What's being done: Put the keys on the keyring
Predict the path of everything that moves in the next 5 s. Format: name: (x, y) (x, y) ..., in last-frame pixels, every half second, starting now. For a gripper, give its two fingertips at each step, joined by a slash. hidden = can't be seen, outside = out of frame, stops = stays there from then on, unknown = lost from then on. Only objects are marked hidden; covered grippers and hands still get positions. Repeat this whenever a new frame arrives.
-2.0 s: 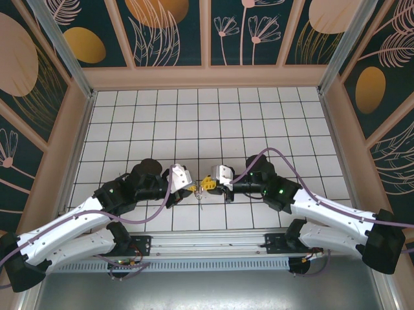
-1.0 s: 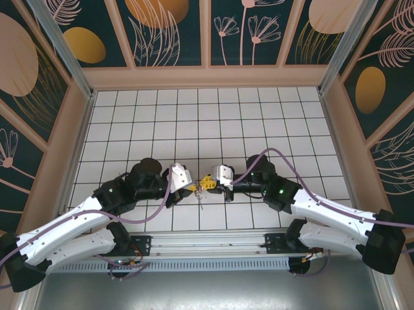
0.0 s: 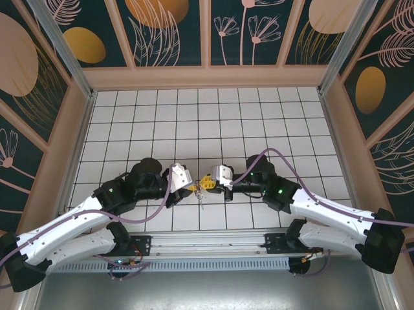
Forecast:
robot's right gripper: (201, 184)/(201, 184) (201, 184)/(201, 184) (200, 183)/(200, 183) (200, 184)/(200, 184) (200, 184)/(200, 184) (200, 185)/(200, 184) (200, 184)/(200, 184) (201, 184)/(201, 183) (202, 182)/(202, 182) (203, 180)/(203, 180) (206, 175)/(206, 175)

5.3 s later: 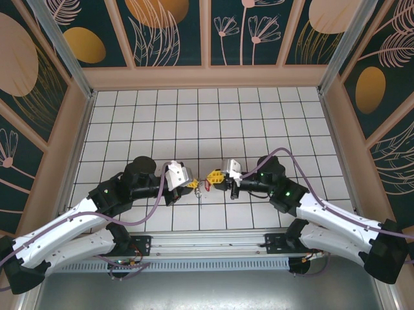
key with red tag: (206, 184) (203, 184) (201, 184) (201, 183) (214, 176) (229, 172) (241, 166) (246, 164) (254, 161) (260, 159) (260, 158)
robot's left gripper: (197, 183)/(197, 183) (197, 182)/(198, 183) (197, 182)/(197, 183) (197, 182)/(198, 183) (197, 183)/(197, 184) (202, 183)/(202, 183) (209, 187)/(209, 187) (206, 180)/(214, 190) (219, 181)/(225, 194) (222, 186)/(227, 196) (221, 188)/(224, 195)
robot's right gripper: (208, 178)/(208, 178) (205, 182)/(205, 182) (203, 180)/(203, 180) (203, 178)/(203, 177) (208, 172)/(208, 172) (234, 168)/(234, 168) (245, 160)/(245, 160) (248, 158)/(248, 158) (260, 154)/(260, 154) (263, 154)/(263, 154) (264, 154)/(264, 154)

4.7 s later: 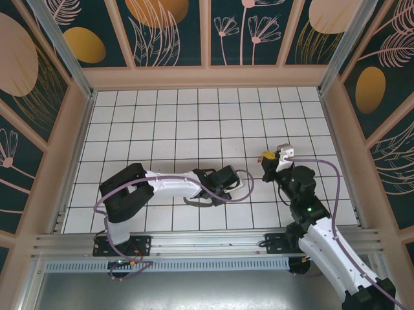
metal keyring plate with rings: (200, 192) (200, 192) (202, 191) (214, 189) (212, 192) (212, 187) (212, 187) (213, 191) (212, 193) (210, 191) (209, 191)
key with red tag: (260, 159) (261, 158) (260, 160) (255, 161) (232, 181) (225, 180) (223, 179) (224, 178) (225, 177) (227, 180) (228, 182)
robot's left gripper: (221, 187)/(225, 196) (221, 189)/(224, 195) (223, 189)/(223, 189) (219, 178)/(219, 179) (217, 177)/(217, 178) (218, 175)/(219, 176) (218, 173)/(218, 173) (214, 178)/(214, 178) (211, 181)/(212, 182) stops
robot's right gripper: (264, 153)/(264, 153) (264, 154)/(264, 154) (264, 154)/(264, 154) (257, 157)/(257, 157) (234, 176)/(234, 176) (225, 175)/(225, 175) (224, 175)/(224, 174) (226, 172)/(226, 172) (227, 170)/(227, 170) (232, 172)/(232, 172) (231, 179)/(231, 179)

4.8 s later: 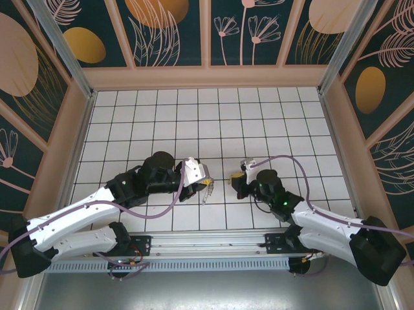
metal keyring plate with rings: (208, 190) (210, 191) (212, 193) (214, 195) (213, 194) (211, 194) (210, 193) (209, 193) (210, 197) (210, 195) (215, 195)
key with red tag: (229, 181) (227, 184) (224, 186) (222, 188) hidden hidden hidden hidden (222, 187) hidden hidden
robot's left gripper: (209, 180)/(210, 180) (209, 180)/(209, 180) (209, 184)/(209, 185) (210, 188)/(210, 188) (210, 188)/(210, 188) (210, 180)/(211, 188) (212, 183)/(212, 183) (212, 184)/(212, 184) (209, 187)/(209, 188) (208, 188)/(208, 189) (209, 183)/(210, 190)
robot's right gripper: (231, 177)/(231, 177) (226, 179)/(232, 174) (218, 186)/(221, 176) (214, 192)/(215, 184) (213, 188)/(213, 188) (214, 186)/(214, 186) (215, 184)/(215, 184) (213, 182)/(214, 178) (214, 190)/(215, 183) (211, 189)/(211, 188) (214, 184)/(214, 184)

